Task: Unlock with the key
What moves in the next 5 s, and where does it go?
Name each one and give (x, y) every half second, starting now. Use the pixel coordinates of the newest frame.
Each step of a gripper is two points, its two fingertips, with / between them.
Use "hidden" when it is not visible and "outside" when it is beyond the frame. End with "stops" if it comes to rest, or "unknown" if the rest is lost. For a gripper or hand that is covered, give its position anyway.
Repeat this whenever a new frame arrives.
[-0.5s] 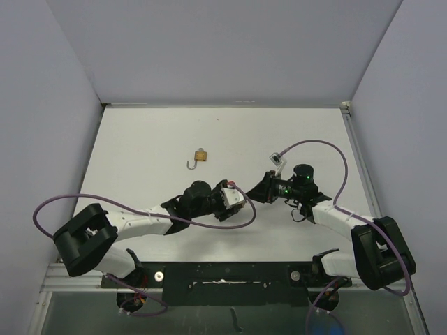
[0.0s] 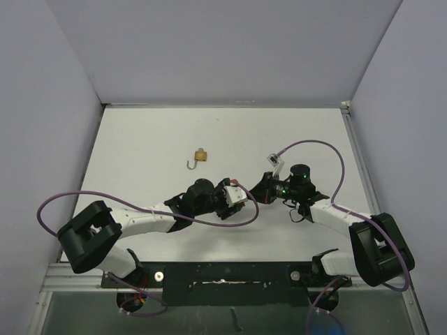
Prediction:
large long-shackle brass padlock: (239, 202) hidden hidden hidden hidden hidden hidden hidden (237, 179) (242, 178) (243, 174)
robot's left gripper: (236, 192)/(241, 206) (235, 194)/(241, 208) (234, 192)/(240, 206) (234, 185)/(240, 199) (233, 181)/(239, 195) (234, 179)/(240, 193) (238, 181)/(244, 195) (237, 172)/(245, 184) (237, 167)/(250, 172) (239, 167)/(252, 169) (239, 163)/(251, 163)
robot's right gripper: (244, 196)/(245, 196) (242, 198)/(243, 197) (242, 196)/(243, 196) (242, 188)/(242, 189) (241, 184)/(241, 186) (242, 182)/(243, 184) (242, 180)/(247, 184) (260, 173)/(266, 176) (249, 190)/(262, 188) (246, 190)/(260, 187) (249, 187)/(267, 187)

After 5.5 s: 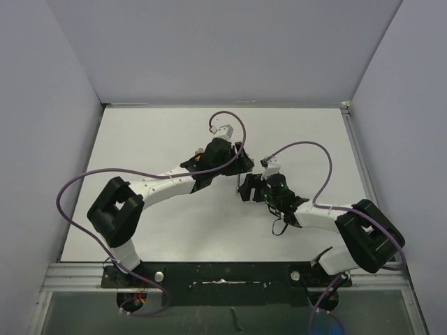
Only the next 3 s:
large long-shackle brass padlock: (242, 174) (225, 173) (222, 172) (236, 162) stops
robot's left gripper: (240, 166)/(252, 164) (224, 165)/(236, 163) (223, 164)/(236, 163) (234, 155)/(247, 154) (229, 157)/(244, 156) (191, 161)/(207, 160) (170, 181)/(186, 179)
robot's right gripper: (239, 188)/(256, 186) (251, 181)/(270, 180) (261, 181)/(281, 180) (264, 182)/(284, 181) (264, 183)/(284, 183) (270, 179)/(293, 184) (283, 184)/(305, 197)

